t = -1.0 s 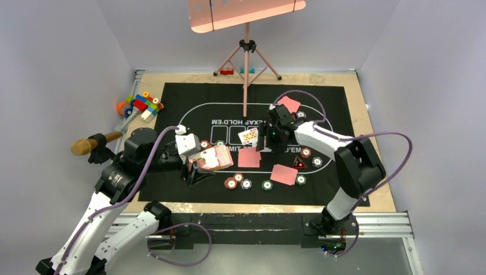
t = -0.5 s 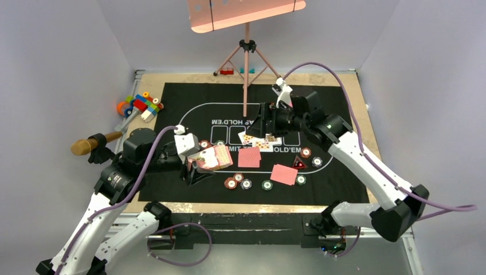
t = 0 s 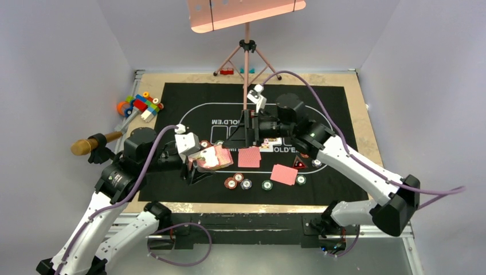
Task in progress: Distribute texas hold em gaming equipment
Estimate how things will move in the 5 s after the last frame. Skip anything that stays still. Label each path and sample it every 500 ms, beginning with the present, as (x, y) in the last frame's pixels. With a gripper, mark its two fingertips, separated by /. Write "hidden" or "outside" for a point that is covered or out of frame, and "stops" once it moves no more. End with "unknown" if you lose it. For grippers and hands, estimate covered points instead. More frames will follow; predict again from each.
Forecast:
red playing card box: (211, 158) (213, 157) (213, 160) (215, 167) (216, 173) (210, 177) (208, 182) stops
left gripper: (214, 172)/(209, 157) (216, 170)/(210, 156) (209, 164)/(204, 148) (193, 154)/(192, 133) (176, 144)/(180, 118) (177, 147)/(180, 122) (180, 149)/(181, 125) (182, 146)/(183, 122) (182, 145)/(184, 126) (182, 144)/(185, 129) (182, 144)/(186, 131)
right gripper: (223, 147)/(228, 141) (211, 150)/(216, 144) (211, 154)/(216, 148) (213, 160)/(219, 155) (215, 166)/(223, 163) (209, 168)/(220, 165) (213, 173)/(224, 168) (283, 123)/(294, 131) (309, 130)/(316, 120) (312, 131)/(317, 118) (312, 135)/(318, 123)

